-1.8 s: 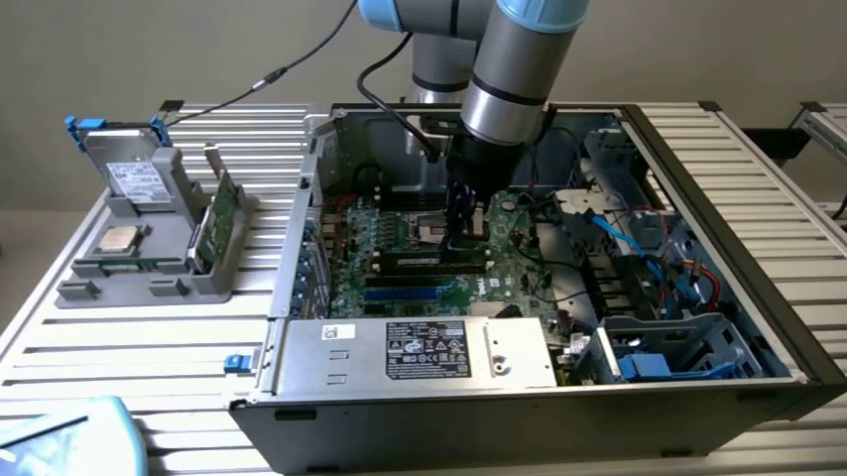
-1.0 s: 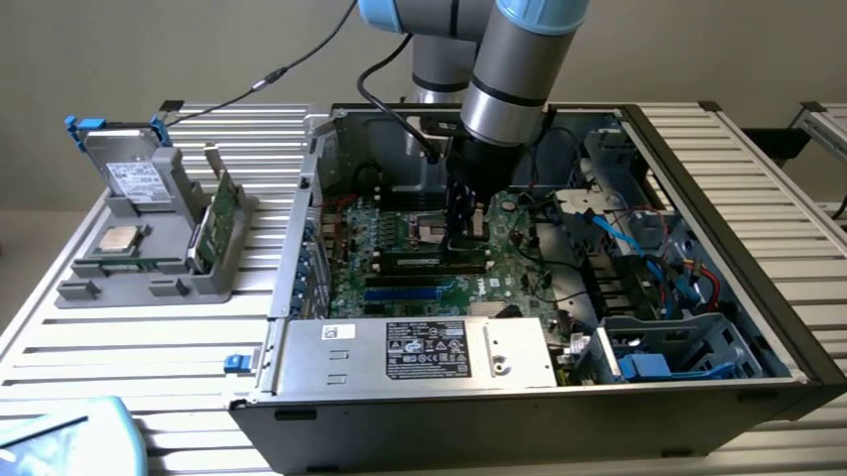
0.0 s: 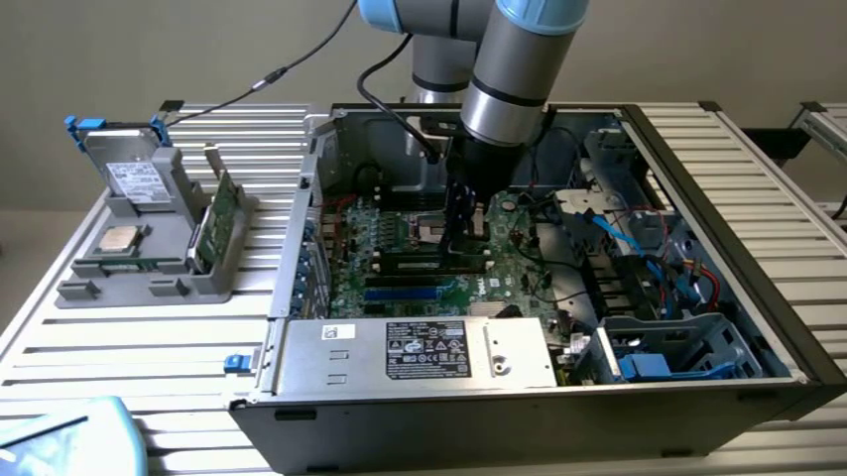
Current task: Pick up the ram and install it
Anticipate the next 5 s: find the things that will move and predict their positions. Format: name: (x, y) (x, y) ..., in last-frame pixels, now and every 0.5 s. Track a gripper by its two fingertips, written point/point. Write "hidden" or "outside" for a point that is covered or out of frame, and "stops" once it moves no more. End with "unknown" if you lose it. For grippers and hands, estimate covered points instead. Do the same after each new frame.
gripper: (447, 253)/(448, 260) (446, 248)/(449, 264) (441, 244)/(445, 263) (436, 241)/(439, 260) (432, 236)/(435, 255) (435, 235)/(438, 254) (437, 235)/(440, 254) (430, 230)/(433, 249) stops

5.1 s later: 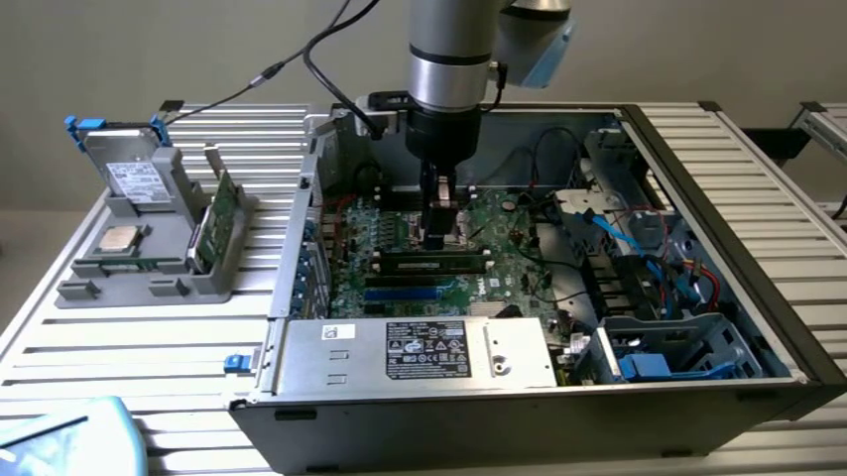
gripper: (429, 228)/(432, 246) (430, 234)/(431, 241) (434, 238)/(434, 239) (446, 242)/(446, 242) (461, 245)/(461, 245) (462, 250)/(462, 250) (462, 252)/(462, 252) (462, 254)/(462, 255) stops

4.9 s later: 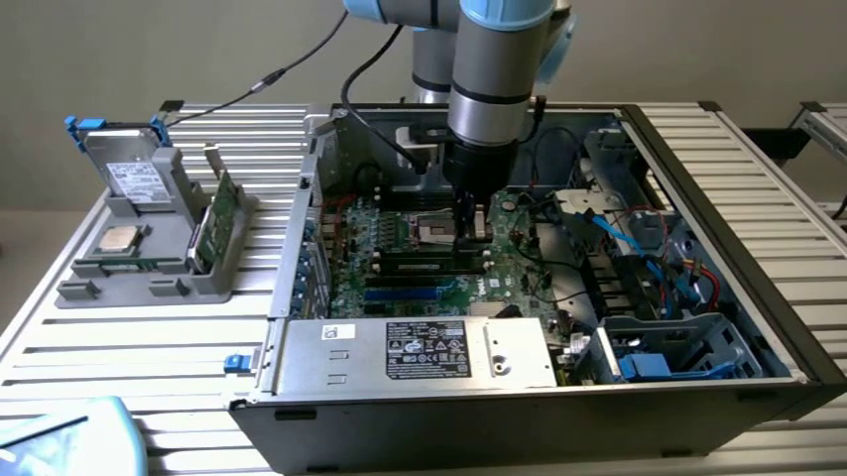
gripper: (460, 259)/(460, 259) (460, 257)/(460, 257) (456, 253)/(457, 253) (448, 251)/(448, 251) (437, 250)/(437, 250) (424, 250)/(424, 250) (416, 250)/(416, 250) stops

